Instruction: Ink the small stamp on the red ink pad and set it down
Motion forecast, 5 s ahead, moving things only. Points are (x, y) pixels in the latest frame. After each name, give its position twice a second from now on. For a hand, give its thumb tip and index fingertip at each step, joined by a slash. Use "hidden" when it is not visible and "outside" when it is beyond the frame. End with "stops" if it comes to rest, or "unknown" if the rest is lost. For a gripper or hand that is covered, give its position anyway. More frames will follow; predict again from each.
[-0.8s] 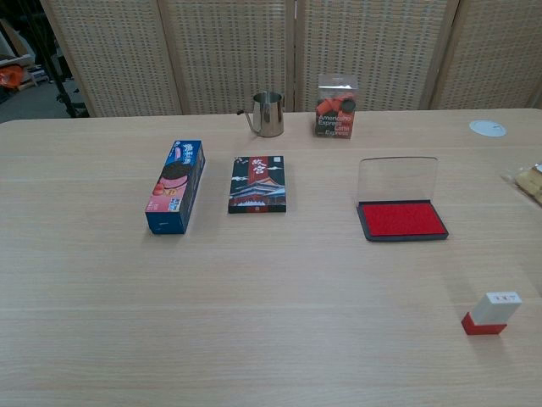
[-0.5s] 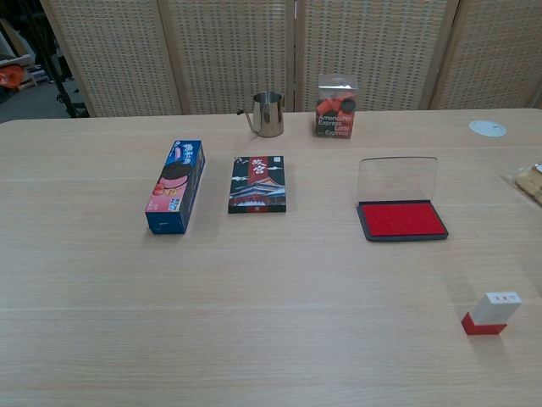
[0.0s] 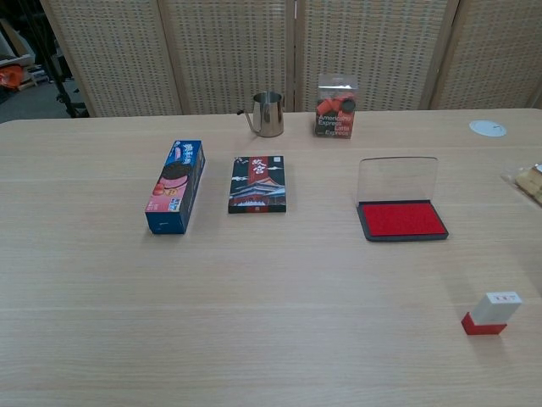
small white and red stamp: (490, 314) (490, 314) (490, 314) (490, 314) (490, 314) (490, 314) (489, 315) (476, 273) (441, 187) (418, 181) (405, 198)
robot hand: outside (540, 271)/(533, 234) (540, 298)/(519, 259) (538, 314)/(503, 273) (527, 318)/(490, 278) (518, 312)/(490, 285) (513, 308)/(493, 292) (499, 265)/(483, 252) (461, 178)/(450, 166) (433, 172)/(425, 162) (417, 190)/(410, 181)

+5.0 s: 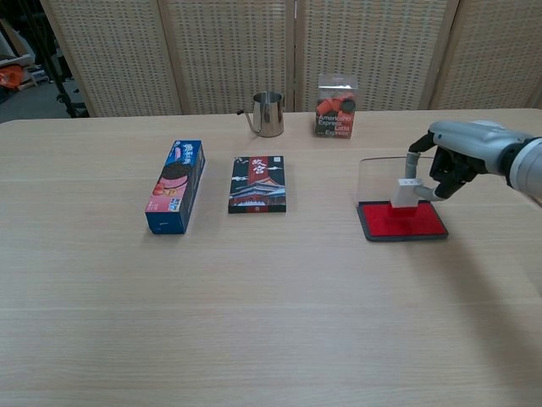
small white and red stamp: (405, 198) (406, 204) (406, 208) (406, 207) (410, 191) (433, 187) (466, 198) (468, 204) stops
robot hand: (417, 190)/(410, 181) (418, 196)/(411, 187) (419, 202)/(412, 192) (418, 201)/(412, 192) (422, 185)/(416, 174) (446, 180)/(440, 169) (479, 192)/(473, 182) (481, 198)/(475, 187) (482, 206)/(474, 187) (485, 204)/(474, 181) (489, 194)/(477, 172)

